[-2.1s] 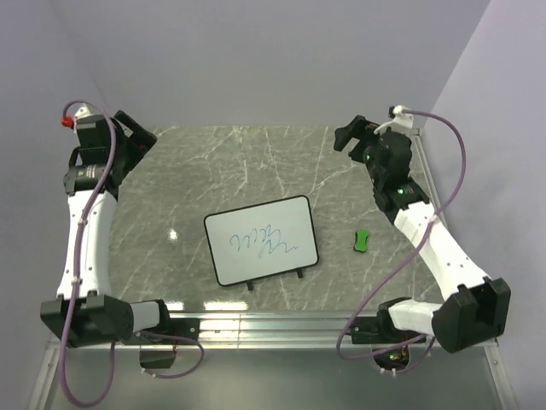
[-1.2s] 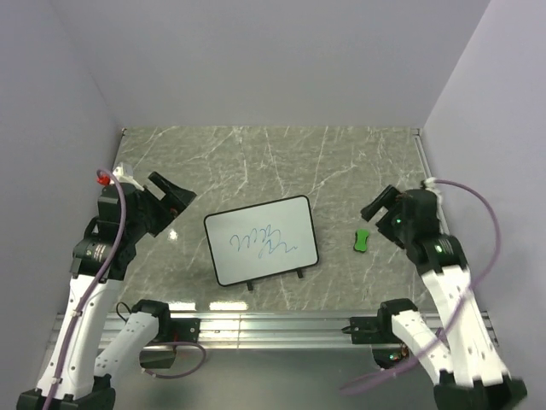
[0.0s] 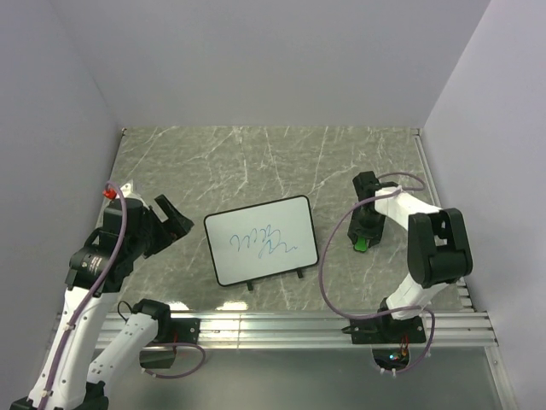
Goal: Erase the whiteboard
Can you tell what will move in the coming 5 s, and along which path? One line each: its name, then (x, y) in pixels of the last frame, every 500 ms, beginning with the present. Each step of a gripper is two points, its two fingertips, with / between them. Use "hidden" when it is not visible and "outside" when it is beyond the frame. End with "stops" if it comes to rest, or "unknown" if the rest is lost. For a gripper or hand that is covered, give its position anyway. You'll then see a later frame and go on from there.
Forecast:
black-framed whiteboard: (262, 240) (262, 240) (262, 240) (262, 240) (264, 241) (266, 242) (267, 242) (266, 238) (264, 227) (263, 220) (263, 220)
green eraser: (362, 241) (357, 235) (342, 217) (338, 214) (324, 227) (273, 241) (236, 245) (245, 246) (269, 233) (269, 223) (263, 226)
robot's left gripper: (166, 237)/(191, 222) (168, 250)/(192, 235) (185, 239)/(204, 226) (200, 231)/(213, 222) (211, 231)/(214, 229) stops
robot's right gripper: (354, 242)/(368, 246) (356, 239)/(364, 241) (325, 201)/(333, 202) (337, 209)/(344, 210) (331, 224)/(338, 225) (261, 246)/(268, 244) (228, 238)/(236, 235) (234, 250)/(241, 248) (294, 224)/(301, 225) (257, 219)/(264, 220) (274, 218)/(281, 219)

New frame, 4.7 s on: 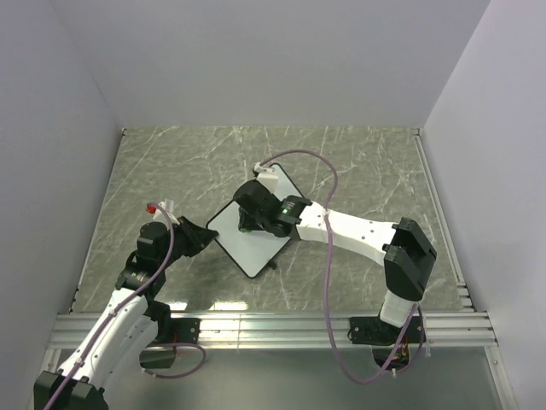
green eraser: (246, 221) (278, 230) (240, 211) (250, 204) (251, 199) (252, 196) (252, 200) (253, 205) (264, 217) (272, 220) (260, 195)
robot's right gripper: (243, 218)/(250, 218) (285, 227)/(292, 229) (236, 208)/(243, 209) (255, 210)/(262, 211) (263, 215)/(270, 216) (255, 196)/(261, 198) (276, 214)/(282, 217) (254, 209)/(260, 211) (257, 210)/(263, 213) (274, 226)/(280, 228) (258, 192)/(264, 195)

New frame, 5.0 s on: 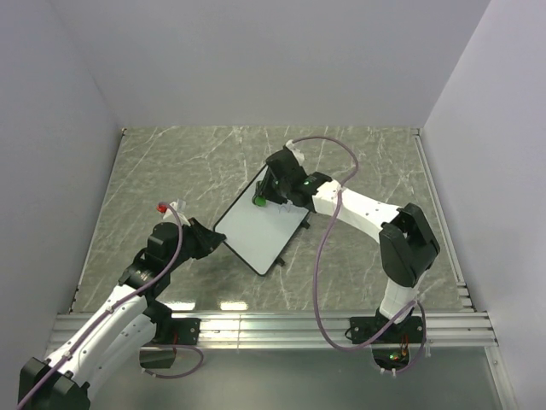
green eraser: (260, 195) (289, 205) (293, 207) (276, 211) (294, 206) (291, 197) (284, 196) (294, 206) (287, 185) (325, 195) (344, 233)
robot's left gripper: (222, 237)/(224, 236) (223, 238)/(225, 238) (224, 239)/(226, 238) (224, 239)/(226, 238) (226, 242)/(227, 242) (228, 246)/(229, 246) (227, 248)/(228, 247) (228, 249)/(229, 249) (228, 251)/(230, 250) (225, 254)/(232, 252) (215, 241)/(236, 237)
robot's right gripper: (258, 192)/(264, 195) (288, 205)/(294, 208) (290, 206)/(295, 210) (271, 209)/(277, 212) (296, 203)/(301, 206) (293, 199)/(298, 203) (277, 190)/(282, 193) (292, 205)/(297, 209) (284, 180)/(288, 185) (314, 193)/(319, 197) (333, 229)/(352, 245)

